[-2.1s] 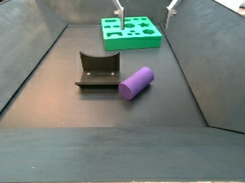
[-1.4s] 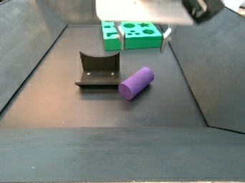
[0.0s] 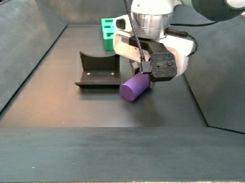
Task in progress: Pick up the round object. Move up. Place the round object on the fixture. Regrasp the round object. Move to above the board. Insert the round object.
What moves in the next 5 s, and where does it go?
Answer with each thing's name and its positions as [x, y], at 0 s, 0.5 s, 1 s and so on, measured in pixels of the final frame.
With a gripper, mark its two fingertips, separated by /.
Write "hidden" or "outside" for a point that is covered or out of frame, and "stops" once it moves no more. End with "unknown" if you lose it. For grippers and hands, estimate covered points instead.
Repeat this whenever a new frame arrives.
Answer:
purple cylinder: [137, 84] [140, 84] [140, 84] [141, 75] [142, 61] [143, 46] [143, 32] [129, 47] [114, 62] [101, 39] [98, 24]
gripper: [136, 79]/[150, 86] [140, 80]/[151, 85] [141, 80]/[151, 85] [141, 71]/[152, 76] [142, 57]/[154, 62] [144, 39]/[157, 44] [141, 31]/[155, 35] [124, 53]/[138, 55] [107, 59]/[120, 60] [94, 38]/[108, 39] [91, 19]/[106, 19]

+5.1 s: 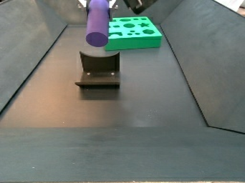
purple cylinder: [98, 21] [98, 20] [100, 47] [99, 58] [98, 63] stops
gripper: [91, 18]/[106, 18] [91, 16]/[106, 17] [93, 39]/[106, 39] [92, 58]/[105, 58] [92, 58]/[104, 58] [82, 48]/[111, 48] [78, 26]/[110, 26] [79, 5]/[111, 4] [80, 6]/[112, 4] stops

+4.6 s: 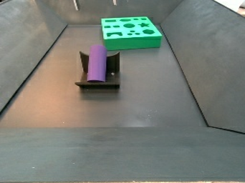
purple cylinder: [97, 63] [97, 63] [97, 63] [97, 63] [97, 63] [97, 63] [97, 63] [98, 63] [92, 50] [82, 27] [72, 6]
gripper: [80, 8]/[112, 4] [80, 8]/[113, 4] [80, 6]/[114, 4] [79, 5]/[114, 3] [84, 32]/[116, 29] [87, 52]/[115, 50] [87, 62]/[114, 60] [92, 62]/[109, 61] [87, 48]/[100, 48] [76, 25]/[91, 26] outside

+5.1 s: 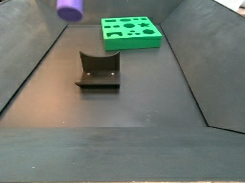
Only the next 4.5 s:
purple cylinder: [70, 2] hidden hidden hidden hidden hidden hidden [133, 3] [130, 10] [129, 17]
gripper: outside outside outside outside outside outside outside outside [123, 4]/[132, 4] [124, 11]/[132, 11]

